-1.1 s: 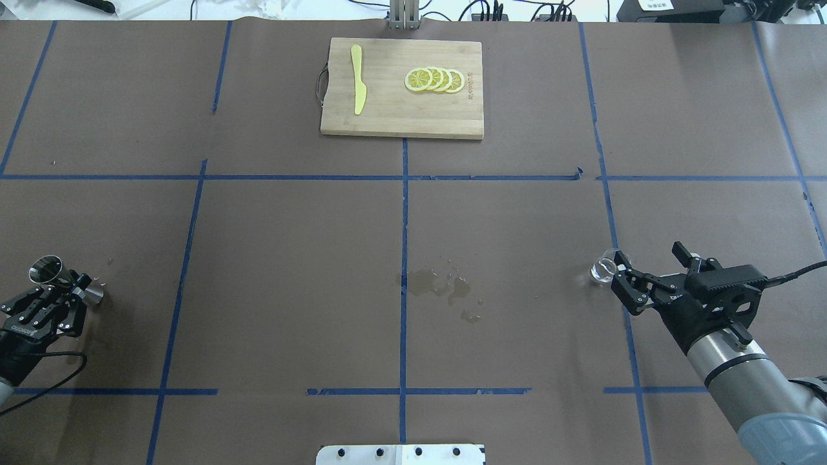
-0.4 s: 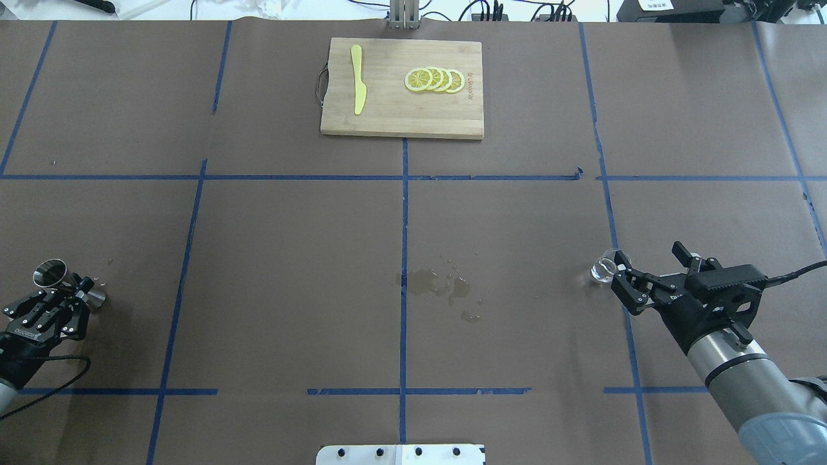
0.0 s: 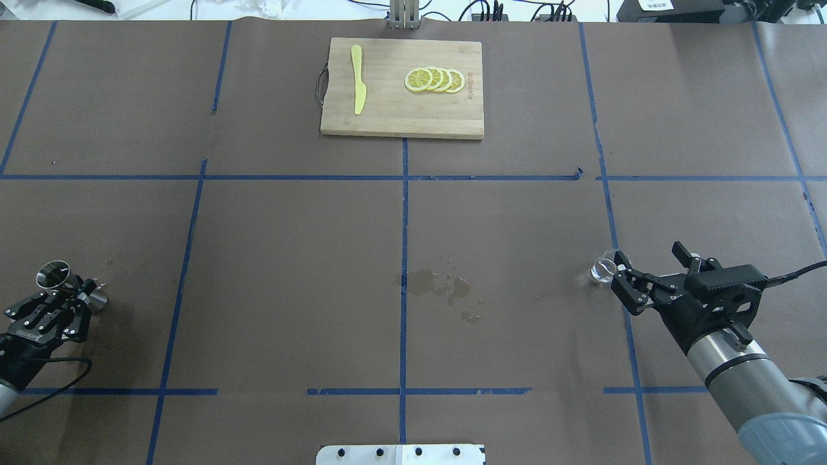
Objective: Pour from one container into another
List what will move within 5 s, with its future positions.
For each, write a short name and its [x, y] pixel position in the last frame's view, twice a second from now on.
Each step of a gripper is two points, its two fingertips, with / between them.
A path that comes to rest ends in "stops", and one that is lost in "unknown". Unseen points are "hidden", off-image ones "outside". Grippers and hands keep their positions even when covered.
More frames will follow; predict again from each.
robot's left gripper: [82, 279]/[92, 282] [64, 280]/[103, 292] [58, 281]/[101, 295] [34, 288]/[76, 304] [43, 314]/[82, 331] outside/[39, 331] outside outside outside outside/[24, 178] outside/[2, 103]
robot's right gripper: [618, 255]/[672, 246] [618, 254]/[672, 246] [618, 253]/[672, 245] [618, 253]/[672, 245] [618, 252]/[672, 244] [618, 253]/[672, 245] [617, 254]/[670, 246] [617, 255]/[670, 247] [616, 255]/[669, 247] [615, 253]/[668, 245] [625, 216]/[679, 209]

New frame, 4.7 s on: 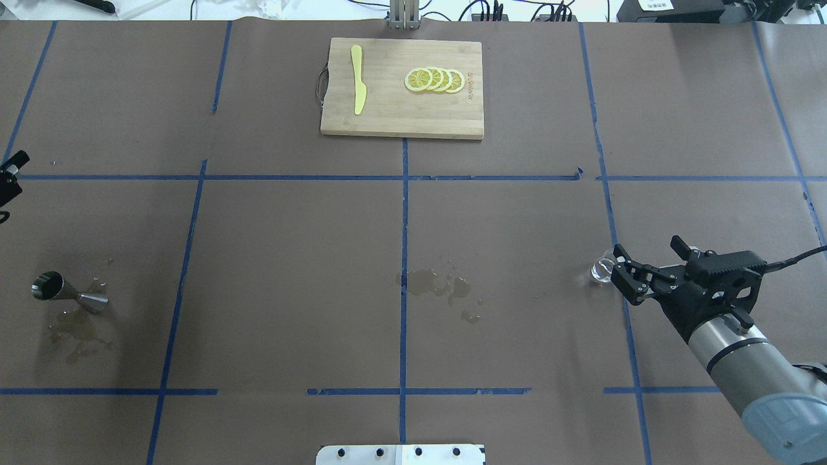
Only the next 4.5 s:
robot's left gripper: outside/[24, 154] outside outside outside outside outside outside outside outside outside
robot's right gripper: [617, 247]/[670, 239] [630, 201]/[684, 194] [678, 149]/[730, 135] [787, 144]/outside outside outside outside outside outside outside

